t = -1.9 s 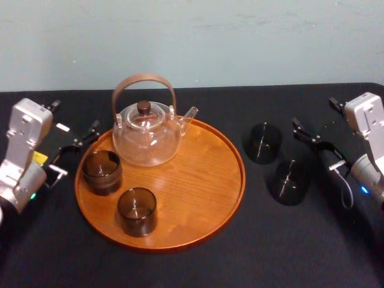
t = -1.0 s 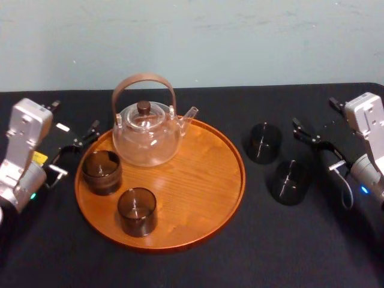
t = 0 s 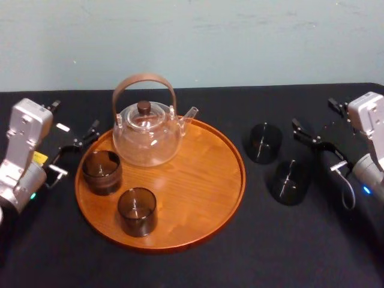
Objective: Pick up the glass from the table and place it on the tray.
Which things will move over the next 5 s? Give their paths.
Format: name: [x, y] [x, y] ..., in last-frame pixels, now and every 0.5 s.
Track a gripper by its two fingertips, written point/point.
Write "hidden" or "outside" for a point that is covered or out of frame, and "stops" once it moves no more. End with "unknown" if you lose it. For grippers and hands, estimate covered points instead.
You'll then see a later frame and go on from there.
right gripper: [294, 121]/[329, 101] [287, 143]/[322, 122] [280, 165]/[314, 142] [276, 183]/[310, 160] [285, 183]/[320, 163] [285, 185]/[320, 167] [281, 187]/[314, 170] [279, 186]/[308, 170] [275, 185]/[304, 169] [272, 182]/[302, 167] [273, 182]/[301, 166]

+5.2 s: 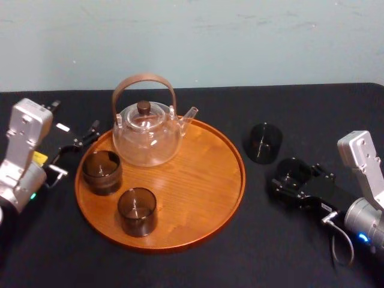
smoky glass cup: [292, 179] [284, 169] [248, 163] [224, 172] [200, 181] [190, 189] [186, 194] [184, 196] stops
right gripper: [273, 182]/[301, 166] [265, 173]/[293, 155] [229, 172]/[257, 148] [205, 181]/[231, 156] [182, 191]/[206, 164] [172, 198]/[195, 171] [169, 204]/[190, 176] [167, 206]/[188, 178] [166, 208]/[187, 180] [165, 208]/[187, 179] [168, 201]/[192, 169]

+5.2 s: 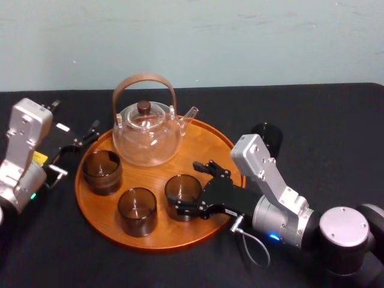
right gripper: [169, 199]/[194, 165] [189, 187]/[216, 155] [214, 175]/[243, 146] [256, 159]/[288, 138] [274, 153]/[306, 137] [269, 148]/[300, 134] [258, 148]/[287, 134] [255, 146]/[284, 131] [250, 145]/[279, 131] [249, 145]/[276, 130] [250, 141]/[276, 126]

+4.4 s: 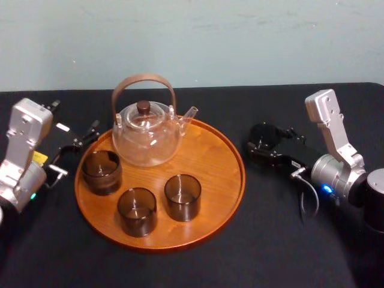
smoky glass cup: [263, 143] [263, 140] [263, 136] [259, 133] [236, 134] [213, 135] [207, 138] [205, 142] [203, 145] [201, 149] [201, 149]
right gripper: [249, 145]/[276, 131] [249, 142]/[276, 127] [250, 138]/[276, 124] [246, 136]/[272, 121] [224, 139]/[248, 121] [201, 141]/[224, 121] [195, 144]/[218, 123] [193, 147]/[215, 126] [191, 150]/[213, 128] [191, 148]/[216, 124] [202, 137]/[228, 112]

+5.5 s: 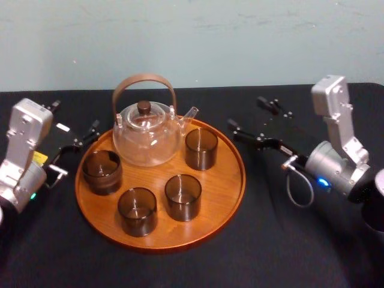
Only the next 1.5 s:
right gripper: [230, 122]/[259, 100] [259, 123]/[291, 104] [279, 125]/[312, 109] [279, 125]/[313, 110]

